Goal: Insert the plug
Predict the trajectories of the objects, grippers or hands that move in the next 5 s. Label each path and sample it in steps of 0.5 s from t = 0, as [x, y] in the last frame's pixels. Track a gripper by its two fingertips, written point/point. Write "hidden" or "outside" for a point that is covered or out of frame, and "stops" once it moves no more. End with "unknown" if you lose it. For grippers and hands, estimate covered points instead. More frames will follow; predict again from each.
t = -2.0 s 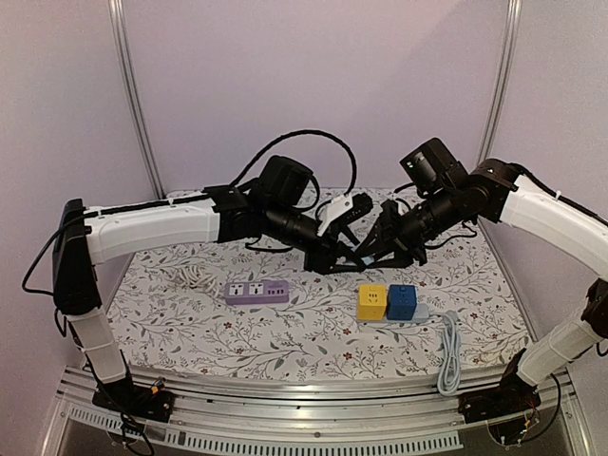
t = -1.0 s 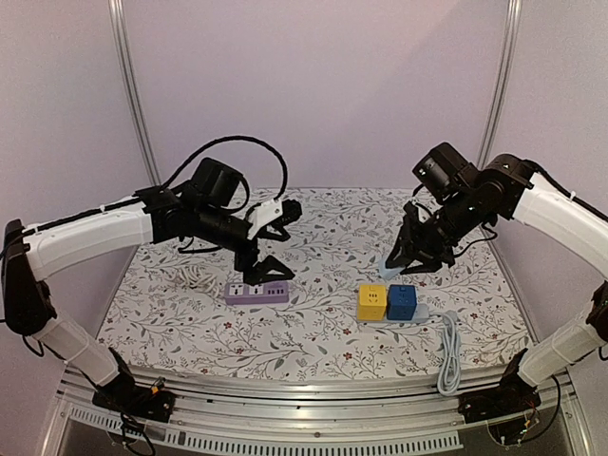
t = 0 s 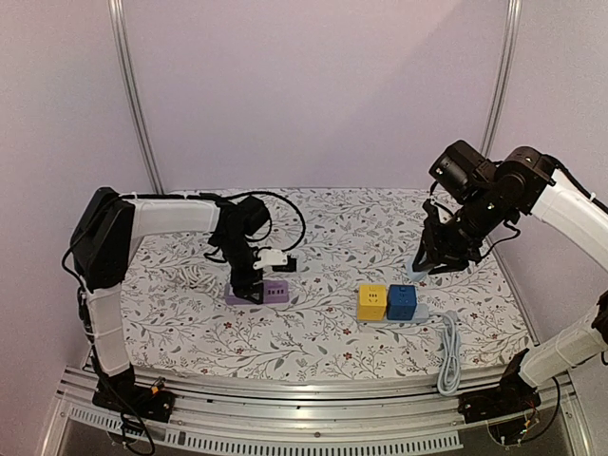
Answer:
light blue plug adapter: [416, 269] [410, 268] [407, 265] [415, 258] [428, 252] [431, 251] [422, 251] [401, 252] [356, 276] [350, 312] [334, 339]
purple power strip: [257, 292] [257, 292] [262, 295] [297, 327] [322, 356] [325, 361] stops
coiled white cord: [195, 279] [195, 279] [198, 282] [230, 304] [253, 321] stops
robot's left gripper: [259, 280]/[259, 303] [258, 282]/[257, 299] [261, 286]/[260, 300] [298, 317]/[293, 334] [328, 353]/[320, 371] [337, 332]/[324, 372] [307, 253]/[323, 300] [241, 234]/[275, 265] [196, 241]/[236, 263] [184, 260]/[224, 271] [183, 265]/[223, 276]
robot's right gripper: [416, 268]/[427, 271] [410, 266]/[421, 268] [406, 265]/[417, 267] [410, 257]/[422, 258] [429, 253]/[440, 254] [431, 252]/[442, 252] [424, 253]/[435, 251] [404, 253]/[414, 248] [357, 278]/[364, 268] [355, 321]/[360, 310] [338, 346]/[342, 336]

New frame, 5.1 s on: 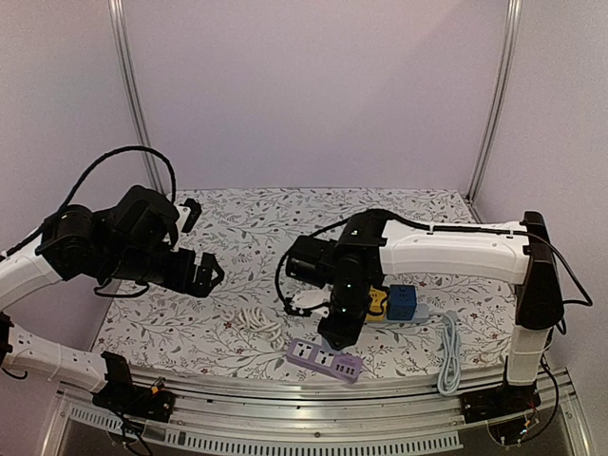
purple power strip: [325, 361] [325, 361] [325, 361] [325, 361] [325, 361] [325, 361] [326, 358] [325, 360] [326, 360] [325, 351] [326, 335]
coiled white cord: [257, 323] [257, 323] [257, 323] [257, 323] [257, 323] [257, 323] [257, 323] [257, 323] [258, 322] [256, 319] [253, 311]
robot's left gripper: [183, 265]/[223, 276] [178, 267]/[218, 275] [177, 270]/[216, 278] [179, 272]/[219, 282] [180, 273]/[219, 283] [180, 273]/[219, 283] [178, 273]/[217, 282] [175, 275]/[214, 283] [175, 275]/[214, 283] [177, 275]/[217, 282] [181, 269]/[221, 277]
robot's right gripper: [336, 347]/[340, 337] [324, 347]/[329, 337] [326, 347]/[331, 337] [331, 346]/[336, 336] [332, 346]/[337, 336] [331, 352]/[336, 342] [330, 346]/[336, 336] [331, 349]/[336, 339] [331, 353]/[337, 343] [331, 350]/[337, 340] [330, 327]/[337, 318]

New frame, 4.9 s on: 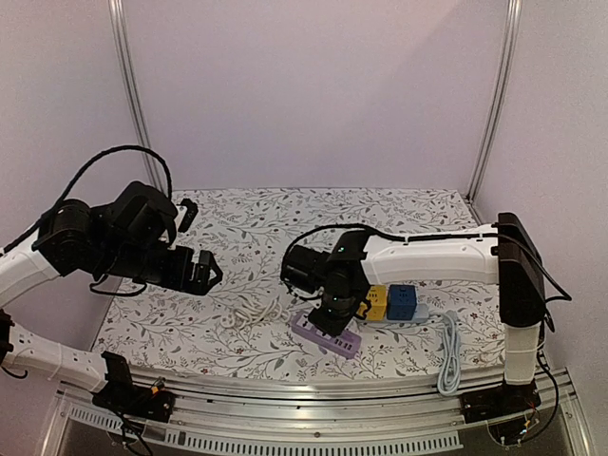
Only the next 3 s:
robot's left gripper: [181, 269]/[221, 277] [181, 267]/[221, 276] [184, 268]/[224, 279] [184, 264]/[224, 275] [174, 230]/[216, 240] [142, 221]/[185, 227] [142, 233]/[184, 236]
robot's right gripper: [330, 327]/[337, 318] [331, 320]/[338, 312] [331, 323]/[349, 305] [314, 299]/[342, 272] [331, 232]/[370, 203] [429, 220]/[471, 212] [441, 225]/[481, 227]

